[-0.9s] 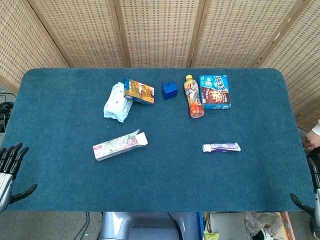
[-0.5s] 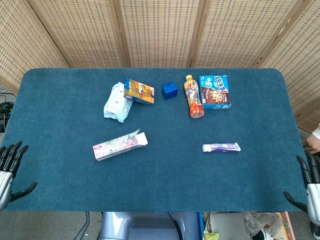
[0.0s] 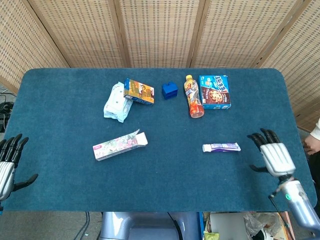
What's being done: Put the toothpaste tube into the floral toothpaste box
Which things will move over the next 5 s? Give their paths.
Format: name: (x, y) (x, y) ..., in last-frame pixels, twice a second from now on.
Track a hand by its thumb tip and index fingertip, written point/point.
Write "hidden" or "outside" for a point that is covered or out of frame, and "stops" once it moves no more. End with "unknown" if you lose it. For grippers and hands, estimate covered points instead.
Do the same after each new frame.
purple and white toothpaste tube: (222, 148) (222, 148) (222, 148) (222, 148) (221, 148) (225, 145) (233, 148) (236, 148) (237, 146) (240, 139) (241, 124)
floral toothpaste box: (119, 146) (119, 146) (119, 146) (119, 146) (119, 146) (119, 146) (119, 146) (119, 146) (123, 142) (132, 135) (150, 128)
left robot hand: (38, 175)/(28, 138) (39, 169)/(30, 133) (38, 169)/(30, 132) (38, 168)/(29, 131) (38, 168)/(30, 131) (53, 160)/(47, 125) (94, 157)/(97, 124) (110, 160)/(115, 128) (114, 155)/(118, 129) (124, 148)/(125, 126) (141, 141)/(142, 120)
right robot hand: (250, 166)/(248, 136) (233, 157)/(228, 135) (231, 154)/(227, 137) (231, 154)/(226, 140) (230, 154)/(227, 141) (234, 151)/(231, 140) (243, 152)/(241, 141) (246, 153)/(244, 141) (248, 151)/(246, 138) (251, 144)/(249, 131) (255, 129)/(251, 115)

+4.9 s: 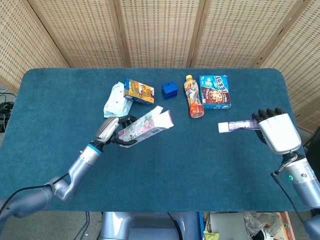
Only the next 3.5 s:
purple and white toothpaste tube: (243, 125) (233, 116) (225, 118) (213, 123) hidden hidden hidden hidden
floral toothpaste box: (145, 127) (170, 131) (182, 129) (191, 128) (199, 129) (186, 132) (147, 138) (135, 146)
left robot hand: (137, 141)/(137, 119) (158, 143)/(163, 121) (170, 141)/(175, 119) (180, 139)/(185, 117) (189, 141)/(194, 118) (174, 143)/(180, 121) (135, 147)/(143, 128) (123, 153)/(132, 134)
right robot hand: (256, 130)/(253, 117) (250, 121)/(243, 106) (240, 124)/(232, 108) (232, 128)/(224, 114) (227, 133)/(214, 106) (259, 134)/(240, 90) (269, 144)/(259, 107) (267, 152)/(262, 117)

